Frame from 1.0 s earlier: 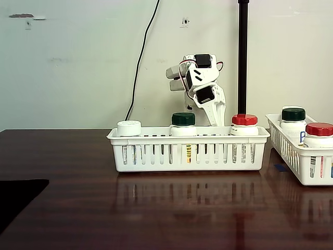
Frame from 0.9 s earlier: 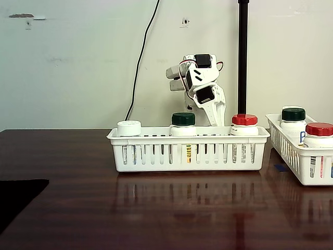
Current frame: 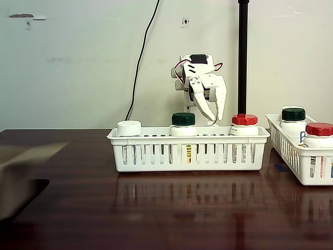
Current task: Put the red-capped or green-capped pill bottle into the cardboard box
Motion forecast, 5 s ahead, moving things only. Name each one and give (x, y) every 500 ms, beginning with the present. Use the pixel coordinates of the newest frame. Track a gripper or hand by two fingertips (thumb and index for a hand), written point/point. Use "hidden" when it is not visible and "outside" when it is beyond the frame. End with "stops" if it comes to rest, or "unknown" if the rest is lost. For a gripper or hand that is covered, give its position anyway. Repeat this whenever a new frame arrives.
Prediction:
cardboard box labeled JOHN: (6, 180) (108, 177) (189, 174) stops
green-capped aspirin bottle with yellow label: (184, 140) (184, 140) (184, 140) (184, 140) (184, 140) (184, 140) (184, 140) (184, 140) (174, 112) (147, 103) (128, 116)
white robot gripper: (214, 120)/(220, 120) (214, 109)/(220, 109) (218, 97)/(226, 98) (239, 85)/(258, 85) (259, 73)/(289, 73) (279, 84)/(314, 82) (294, 105)/(328, 103) (302, 122)/(331, 118) (306, 127)/(332, 124) (304, 132)/(332, 129) (302, 139)/(332, 136)
human hand: outside outside (121, 127)/(91, 141) outside outside outside (47, 93)/(45, 95) (147, 119)/(153, 110) (173, 100)/(183, 91) (144, 88)/(157, 84) (124, 102)/(141, 98)

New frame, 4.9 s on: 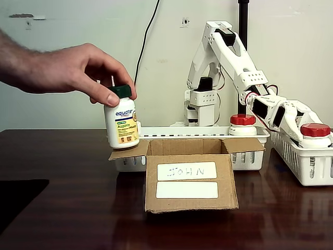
cardboard box labeled JOHN: (189, 174) (189, 174) (189, 174) (189, 174) (192, 174) (198, 174) (202, 173) stops
green-capped aspirin bottle with yellow label: (121, 117) (153, 116) (166, 138) (167, 158) (168, 158) (172, 157) stops
red-capped pill bottle: (315, 153) (315, 146) (303, 101) (260, 72) (219, 96) (219, 133) (220, 157) (218, 161) stops
white robot gripper: (301, 140)/(332, 137) (305, 135)/(331, 133) (297, 90)/(319, 87) (250, 59)/(279, 59) (202, 83)/(240, 88) (201, 121)/(239, 124) (201, 146)/(239, 148) (206, 104)/(243, 108) (204, 85)/(217, 86) (203, 104)/(210, 104) (206, 127)/(212, 128)
human hand: (118, 102)/(135, 98) (148, 100)/(164, 97) (161, 123)/(181, 120) (116, 127)/(143, 123) (56, 105)/(88, 99) outside outside outside outside outside outside

